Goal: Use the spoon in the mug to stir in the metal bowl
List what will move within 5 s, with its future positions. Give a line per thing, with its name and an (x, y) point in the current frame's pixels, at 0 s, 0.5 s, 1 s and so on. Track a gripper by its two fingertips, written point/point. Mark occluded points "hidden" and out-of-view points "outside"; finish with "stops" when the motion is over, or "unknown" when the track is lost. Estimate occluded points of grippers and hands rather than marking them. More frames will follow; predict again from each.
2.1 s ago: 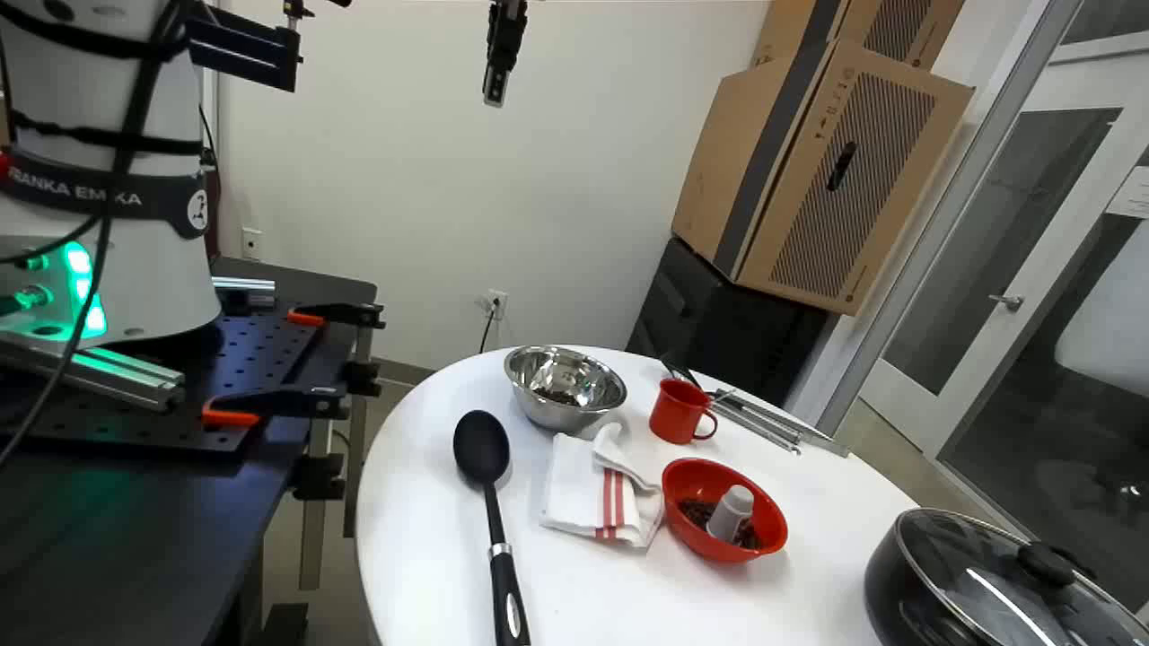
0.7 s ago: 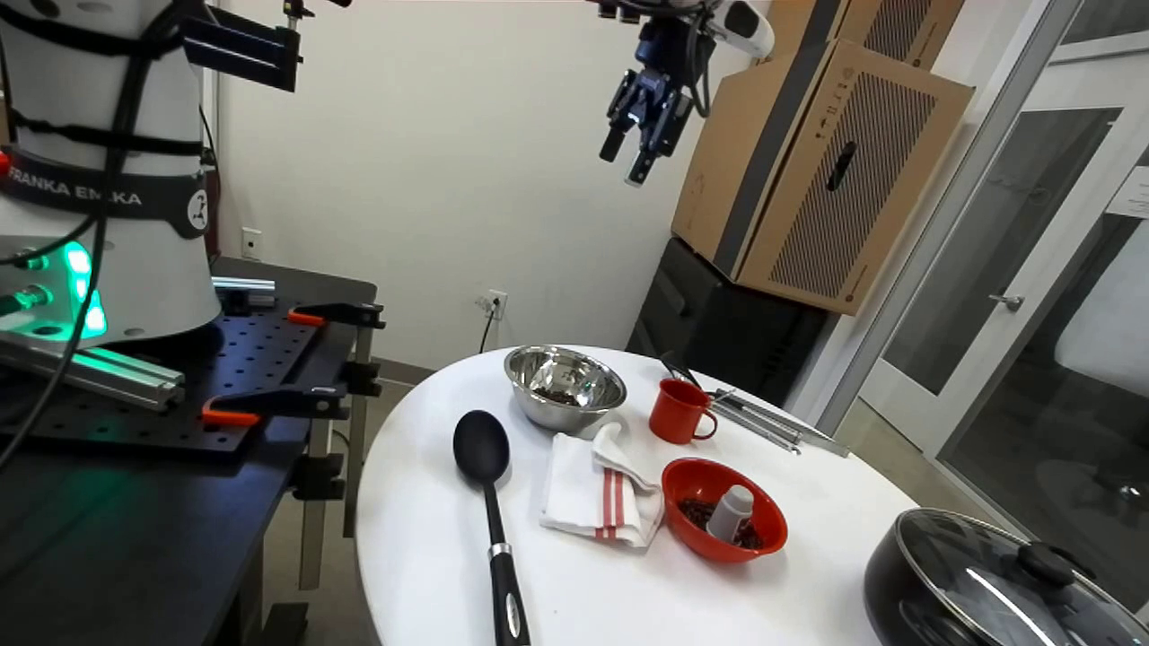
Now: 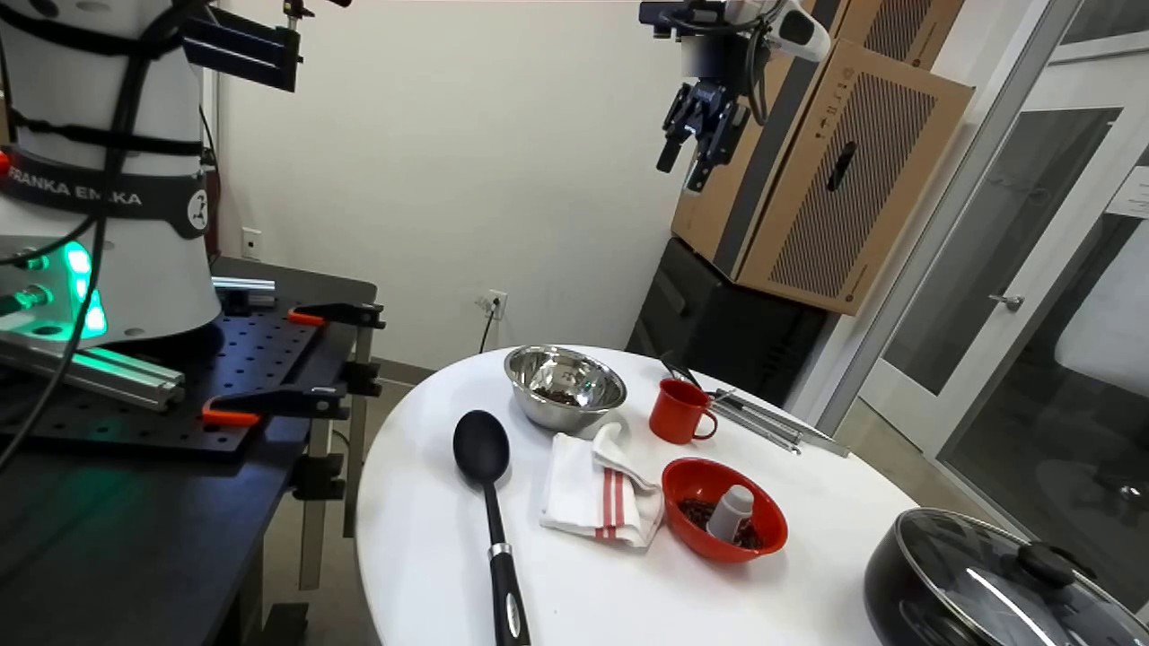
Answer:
gripper: (691, 196)/(665, 175) (710, 219)/(675, 194) (752, 278)/(703, 240) (781, 325)/(736, 284) (778, 335)/(734, 294) (776, 381)/(730, 338) (772, 394)/(730, 353) (772, 405)/(733, 364) (767, 404)/(730, 363) (765, 408)/(729, 366) (749, 409)/(714, 368)

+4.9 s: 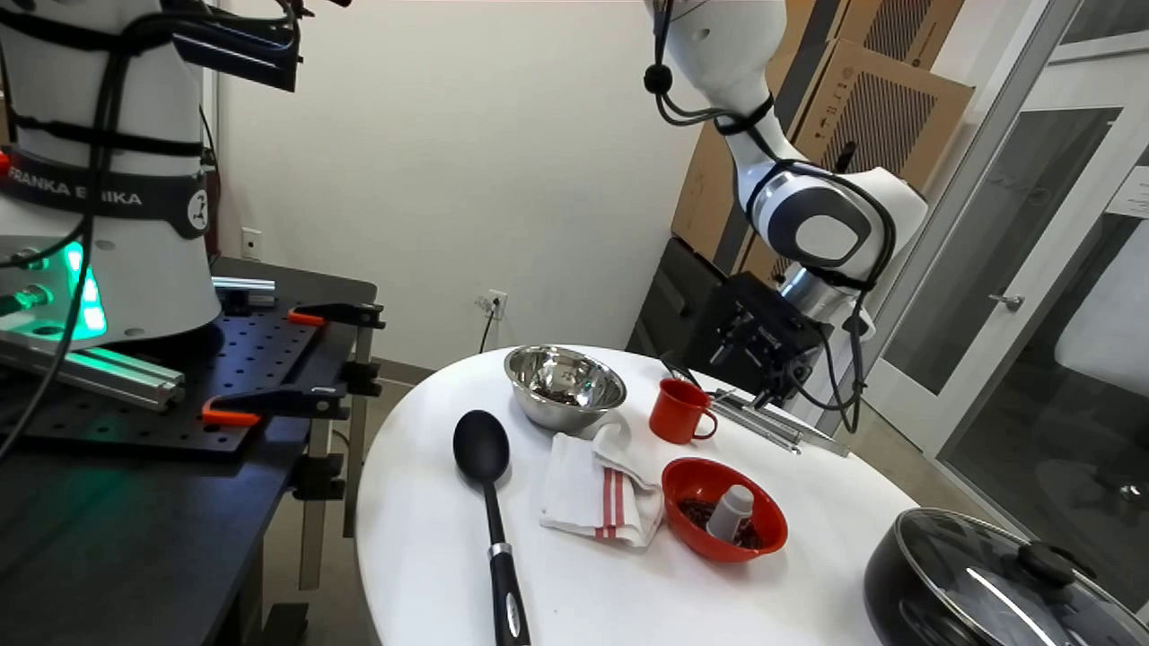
metal spoon: (695, 406) (695, 406) (695, 406) (697, 405) (701, 401) (704, 394) (707, 387) (716, 364) (726, 336) (699, 317) (665, 312)
gripper: (752, 409)/(716, 368) (745, 412)/(711, 372) (739, 413)/(717, 386) (728, 400)/(726, 397) (731, 392)/(729, 390) (731, 382)/(729, 380) (730, 370)/(728, 367) (744, 341)/(742, 339) (759, 306)/(756, 304) (736, 281)/(733, 279) (693, 277)/(691, 275)

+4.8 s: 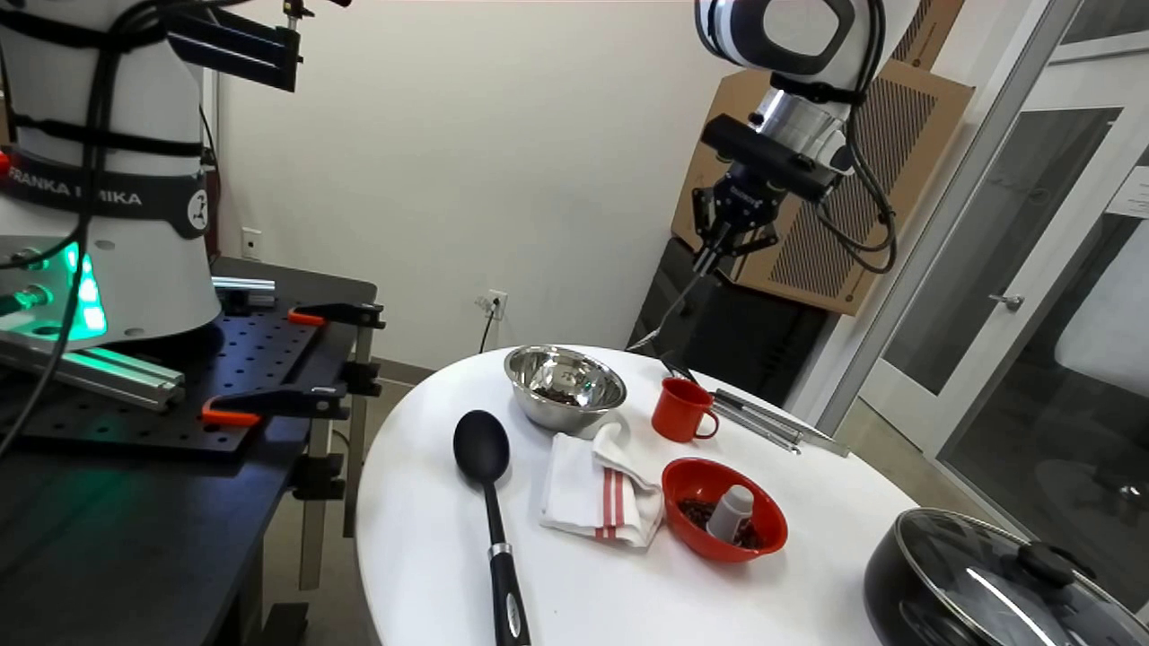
metal spoon: (670, 312) (657, 313) (634, 321) (592, 340) (564, 355) (571, 362) (580, 369) (590, 375) (600, 379) (595, 371) (588, 365)
gripper: (703, 277)/(700, 275) (693, 276)/(689, 274) (667, 287)/(664, 284) (619, 310)/(616, 307) (592, 332)/(590, 330) (602, 335)/(599, 333) (603, 346)/(601, 344) (614, 353)/(612, 351) (624, 356)/(621, 354) (620, 344)/(617, 342) (610, 337)/(608, 336)

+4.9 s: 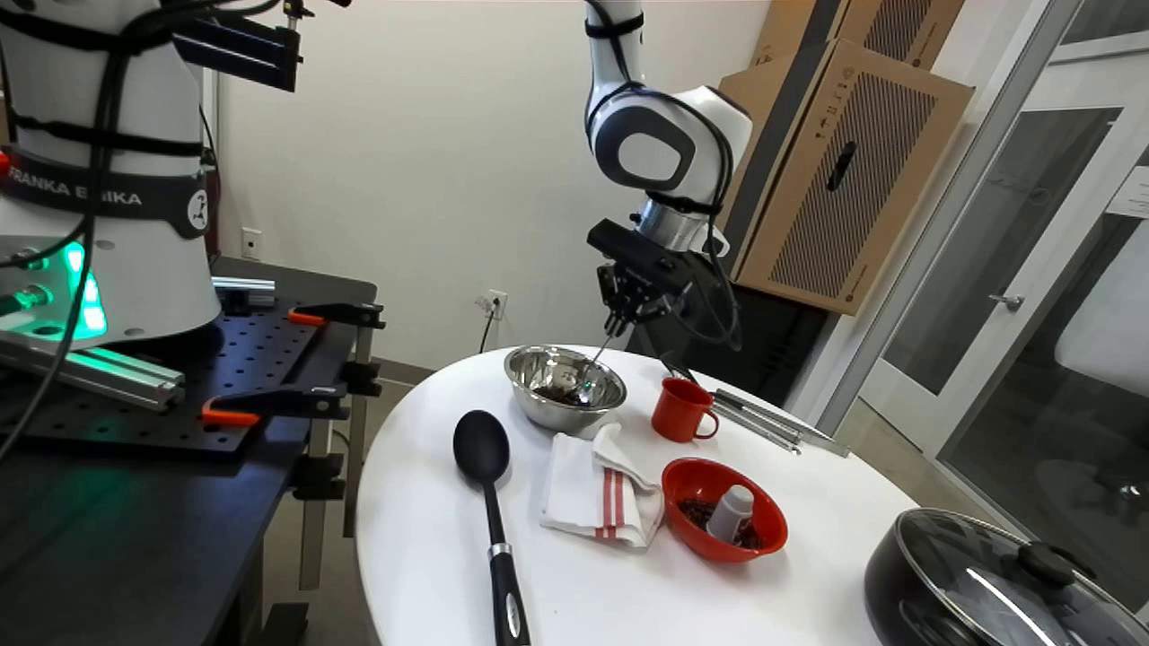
gripper: (615, 337)/(612, 335) (596, 342)/(594, 340) (603, 343)/(600, 341) (616, 344)/(614, 342) (637, 351)/(634, 349) (628, 347)/(626, 345) (614, 339)/(612, 337) (601, 332)/(598, 331) (595, 341)/(593, 339) (599, 348)/(596, 346) (616, 353)/(613, 352)

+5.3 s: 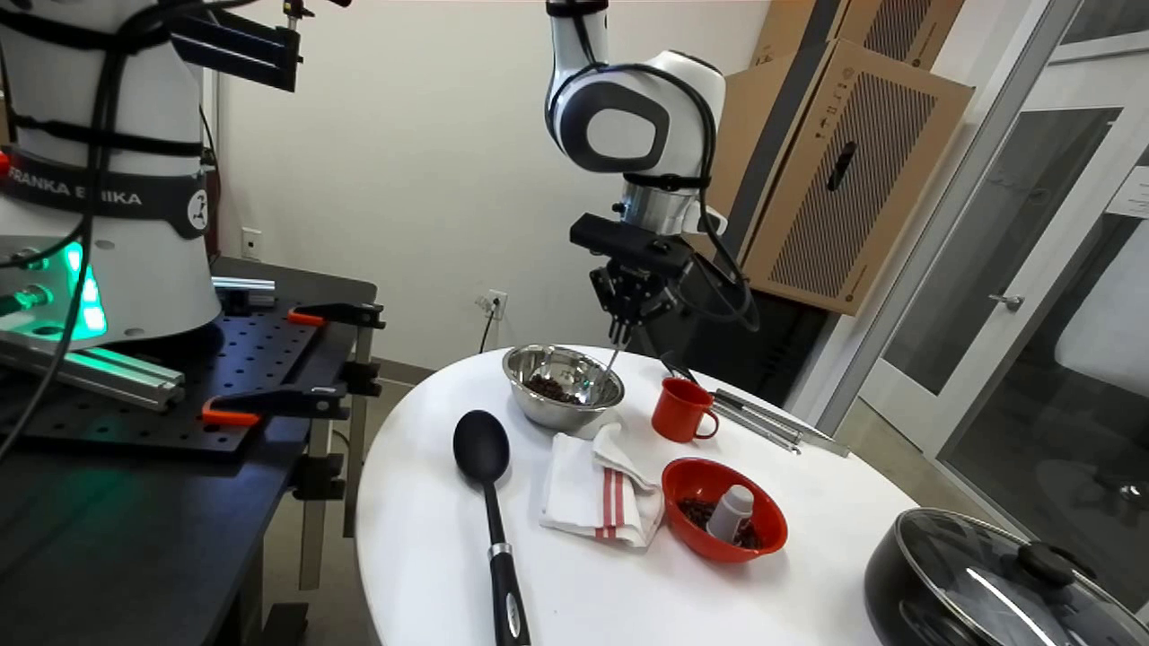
metal spoon: (603, 375) (591, 366) (575, 360) (570, 360) (576, 361) (584, 363) (593, 365) (587, 364) (578, 361) (594, 354) (630, 331)
gripper: (621, 345)/(618, 344) (611, 331)/(608, 330) (593, 331)/(590, 329) (583, 328)/(581, 327) (597, 335)/(594, 333) (613, 341)/(610, 340) (618, 335)/(615, 334) (603, 332)/(600, 331) (590, 328)/(587, 327) (610, 322)/(607, 321) (643, 289)/(641, 288)

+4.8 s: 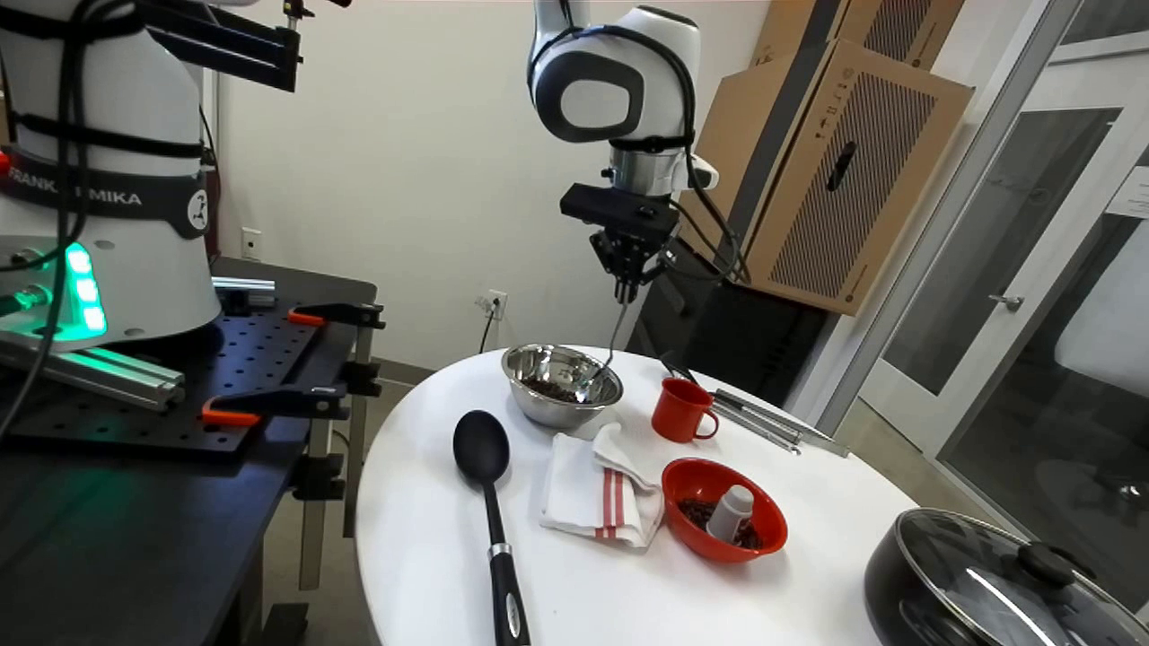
metal spoon: (610, 345) (660, 312) (692, 317) (697, 330) (705, 345) (709, 362) (702, 377) (693, 388) (691, 389) (684, 387) (679, 386)
gripper: (627, 304)/(624, 303) (675, 276)/(672, 275) (709, 279)/(706, 278) (708, 298)/(706, 296) (723, 306)/(720, 305) (726, 323)/(723, 322) (718, 340)/(715, 338) (705, 361)/(703, 359) (703, 363)/(700, 361) (691, 359)/(689, 358) (686, 355)/(682, 352)

